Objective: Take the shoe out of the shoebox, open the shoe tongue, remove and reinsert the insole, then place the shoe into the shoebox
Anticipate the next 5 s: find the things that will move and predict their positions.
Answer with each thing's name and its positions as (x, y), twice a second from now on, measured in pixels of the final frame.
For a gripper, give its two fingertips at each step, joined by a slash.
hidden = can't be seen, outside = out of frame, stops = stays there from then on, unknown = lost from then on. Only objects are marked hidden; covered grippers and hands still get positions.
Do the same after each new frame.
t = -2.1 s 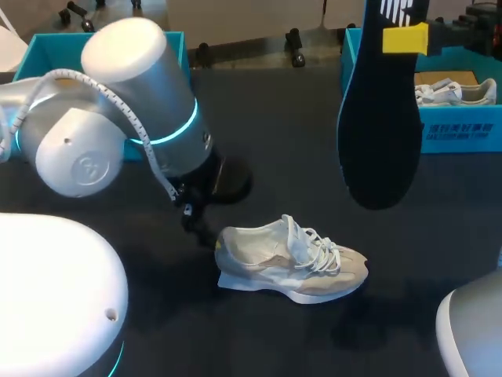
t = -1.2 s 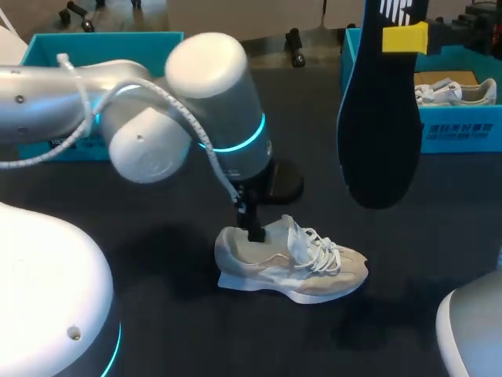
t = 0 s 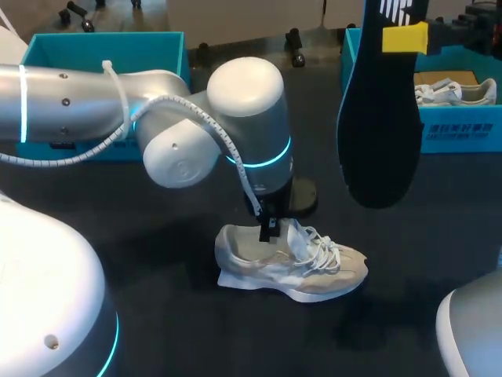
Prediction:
white and beige sneaker: (289, 262) (290, 258) (271, 254) (249, 256) (248, 256) (234, 274) (239, 286) (249, 290) (255, 288) (256, 285) (258, 282)
robot's left gripper: (275, 233)/(275, 235) (279, 226)/(278, 228) (268, 220)/(266, 222) (254, 220)/(251, 221) (251, 219)/(248, 220) (246, 236)/(243, 236) (250, 250)/(247, 250) (260, 252)/(257, 252) (270, 255)/(267, 255) (275, 256)/(272, 256) (281, 256)/(271, 255)

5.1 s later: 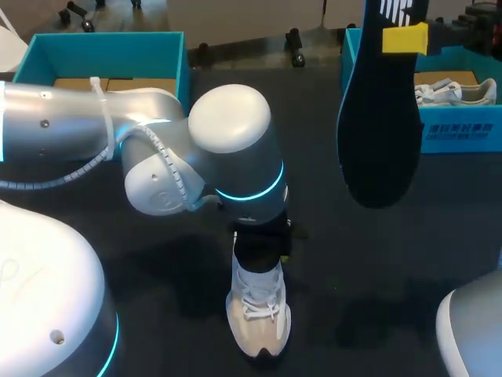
black and blue insole: (384, 98) (384, 98) (384, 98) (384, 98) (384, 98) (384, 98) (384, 98) (389, 91) (395, 83) (397, 70) (395, 69)
robot's left gripper: (282, 256)/(270, 255) (304, 239)/(267, 240) (314, 191)/(274, 208) (300, 146)/(269, 178) (283, 131)/(263, 167) (281, 131)/(266, 166) (272, 120)/(268, 155) (269, 113)/(269, 148) stops
robot's right gripper: (381, 43)/(380, 42) (381, 43)/(380, 42) (381, 43)/(380, 43) (381, 43)/(380, 43) (381, 43)/(380, 43) (381, 43)/(380, 43) (381, 43)/(380, 43) (381, 43)/(380, 43) (393, 32)/(393, 32) (390, 17)/(390, 17) (387, 18)/(386, 19)

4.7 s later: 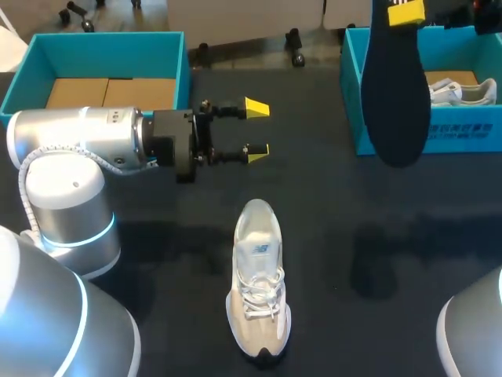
black and blue insole: (395, 71) (395, 68) (374, 79) (355, 89) (343, 97) (327, 113) (322, 119) (320, 122) stops
robot's left gripper: (269, 113)/(268, 148) (269, 113)/(268, 148) (269, 112)/(268, 148) (269, 112)/(268, 148) (269, 112)/(268, 148) (269, 112)/(268, 148) (269, 109)/(269, 144) (293, 100)/(291, 133) (307, 98)/(303, 131) (314, 100)/(311, 124) (318, 103)/(316, 118)
robot's right gripper: (387, 20)/(387, 20) (385, 15)/(385, 16) (363, 40)/(363, 41) (351, 47)/(350, 48) (330, 64)/(330, 65) (317, 82)/(317, 83) (312, 87)/(312, 88) stops

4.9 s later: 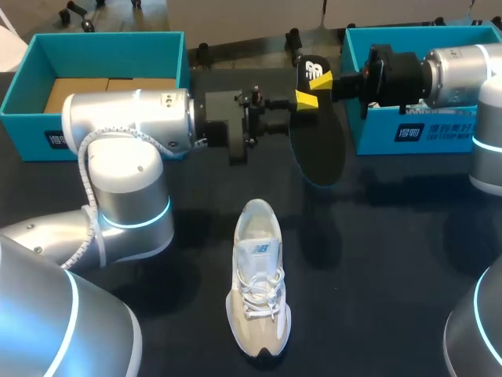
black and blue insole: (317, 123) (317, 123) (319, 121) (320, 120) (306, 122) (278, 131) (254, 141) (249, 136) (249, 127) (249, 118) (249, 112)
robot's left gripper: (317, 104)/(315, 120) (316, 105)/(314, 117) (315, 110)/(314, 115) (316, 115)/(316, 117) (307, 116)/(306, 118) (271, 127)/(271, 129) (248, 136)/(247, 139) (242, 130)/(242, 133) (245, 118)/(245, 122) (241, 117)/(240, 119) (243, 108)/(243, 109)
robot's right gripper: (310, 88)/(309, 89) (310, 88)/(310, 89) (310, 88)/(310, 89) (310, 88)/(310, 89) (313, 79)/(311, 101) (321, 84)/(316, 121) stops

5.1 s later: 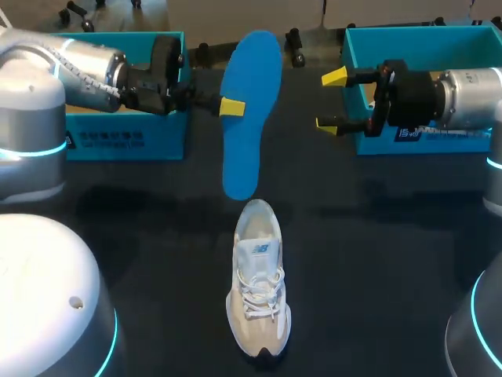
black and blue insole: (249, 112) (252, 126) (252, 129) (257, 134) stops
robot's left gripper: (244, 107)/(244, 108) (248, 114)/(248, 113) (247, 116)/(247, 115) (255, 119)/(255, 117) stops
robot's right gripper: (322, 84)/(317, 121) (322, 84)/(317, 121) (322, 84)/(317, 121) (322, 84)/(317, 121) (321, 84)/(317, 121) (312, 74)/(319, 112) (309, 57)/(329, 97) (298, 51)/(332, 87) (283, 47)/(326, 77) (258, 54)/(308, 74) (243, 61)/(296, 72)

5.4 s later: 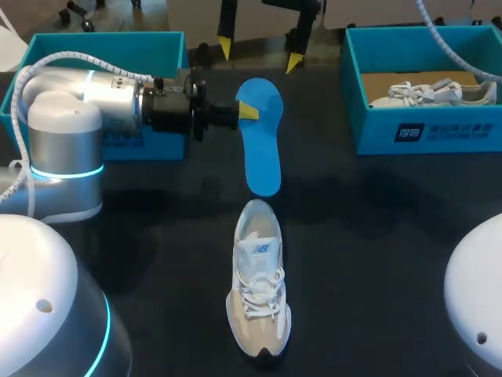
black and blue insole: (260, 134) (260, 134) (260, 134) (260, 134) (260, 135) (260, 135) (260, 135) (259, 129) (254, 116) (248, 106) (250, 101)
robot's left gripper: (257, 117)/(258, 115) (257, 117)/(258, 115) (257, 117)/(258, 115) (257, 117)/(258, 115) (257, 117)/(257, 115) (257, 117)/(257, 115) (257, 117)/(257, 115) (256, 112)/(256, 111) (248, 109)/(249, 108) stops
robot's right gripper: (230, 59)/(282, 71) (241, 53)/(292, 72) (259, 48)/(306, 74) (270, 47)/(307, 82) (279, 67)/(308, 101) (289, 80)/(307, 116) (302, 88)/(310, 124) stops

